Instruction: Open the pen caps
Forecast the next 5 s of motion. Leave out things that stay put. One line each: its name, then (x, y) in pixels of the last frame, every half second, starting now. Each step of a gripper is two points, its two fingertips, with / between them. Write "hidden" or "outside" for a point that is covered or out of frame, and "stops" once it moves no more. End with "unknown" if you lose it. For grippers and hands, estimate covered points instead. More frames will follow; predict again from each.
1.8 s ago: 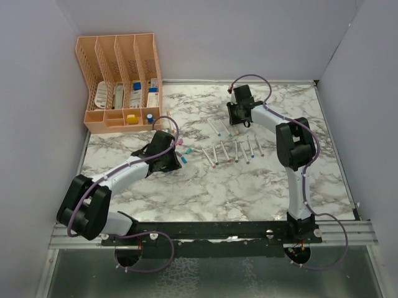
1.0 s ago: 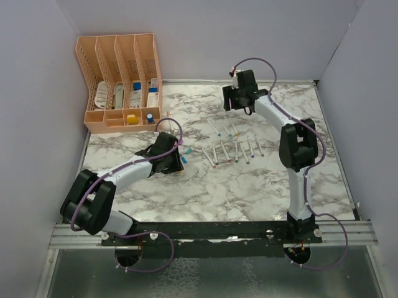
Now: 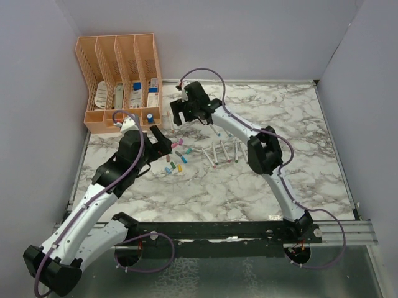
white pen with orange tip: (171, 122) (171, 122) (171, 122) (171, 122) (171, 122) (197, 111) (203, 110) (201, 114) (200, 117) stops
orange pen cap: (169, 114) hidden hidden hidden (165, 115) (191, 103) (196, 101) (195, 105) (193, 109) stops
robot's left gripper: (149, 149)/(170, 141) (139, 155)/(158, 144) (130, 157)/(149, 145) (129, 157)/(148, 145) (129, 157)/(148, 145) (154, 141)/(172, 133) (171, 104)/(184, 95) (183, 105)/(193, 98) (189, 110)/(197, 104) (191, 106)/(196, 103) (195, 104)/(196, 103)
robot's right gripper: (173, 122)/(188, 116) (164, 129)/(178, 121) (164, 128)/(176, 122) (167, 129)/(174, 125) (174, 127)/(175, 127) (197, 114)/(198, 114) (206, 116)/(207, 115) (205, 120)/(206, 119) (201, 120)/(202, 120) stops

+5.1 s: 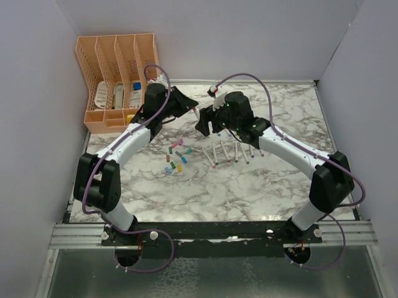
white pen with orange tip: (198, 117) (210, 130) (211, 128) (213, 132) (227, 124) (241, 117) (246, 112) (243, 115) (243, 120) (243, 124) (243, 125)
orange pen cap: (195, 109) hidden hidden (206, 118) hidden hidden hidden hidden (193, 168) stops
robot's left gripper: (196, 104)/(197, 103) (206, 111)/(208, 110) (205, 109)/(206, 108) (204, 113)/(206, 111) (185, 109)/(187, 108) (192, 156)/(194, 156) (190, 165)/(192, 165) (189, 167)/(193, 166) (185, 165)/(195, 163) (176, 147)/(192, 143) (162, 147)/(184, 141)
robot's right gripper: (196, 126)/(208, 119) (195, 124)/(205, 119) (201, 121)/(203, 120) (204, 125)/(206, 125) (219, 136)/(221, 135) (236, 111)/(238, 111) (242, 106)/(243, 106) (239, 112)/(240, 112) (240, 115)/(242, 115) (239, 118)/(242, 118) (233, 118)/(247, 117)

